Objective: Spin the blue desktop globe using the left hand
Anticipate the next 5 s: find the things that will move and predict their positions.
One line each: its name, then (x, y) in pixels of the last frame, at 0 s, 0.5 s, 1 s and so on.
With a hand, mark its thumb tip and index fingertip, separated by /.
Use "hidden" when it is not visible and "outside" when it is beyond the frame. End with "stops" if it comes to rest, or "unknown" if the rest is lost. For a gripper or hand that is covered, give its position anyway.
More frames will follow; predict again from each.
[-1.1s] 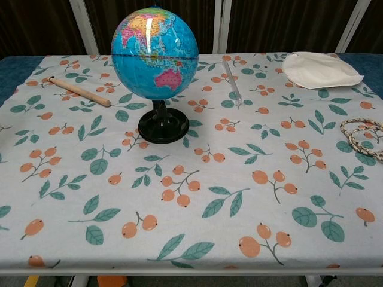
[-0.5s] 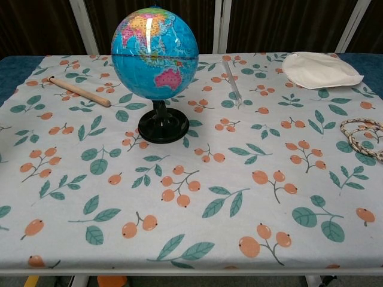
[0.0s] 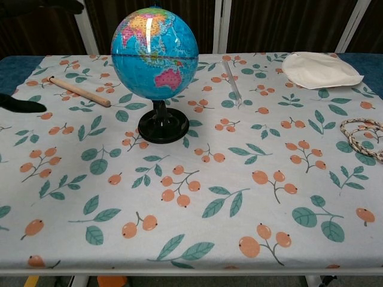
blue desktop globe: (156, 69) (156, 69) (155, 68) (154, 69) (157, 69) (156, 69) (149, 70) (154, 70) stops
silver and black robot hand: (45, 109)/(83, 7) (112, 117)/(161, 16) (101, 116)/(143, 24) (72, 109)/(106, 23) (70, 93)/(102, 2) (111, 105)/(149, 11) (73, 111)/(106, 28) (76, 102)/(110, 14) (98, 102)/(136, 7) (108, 112)/(149, 18) (100, 112)/(138, 21)

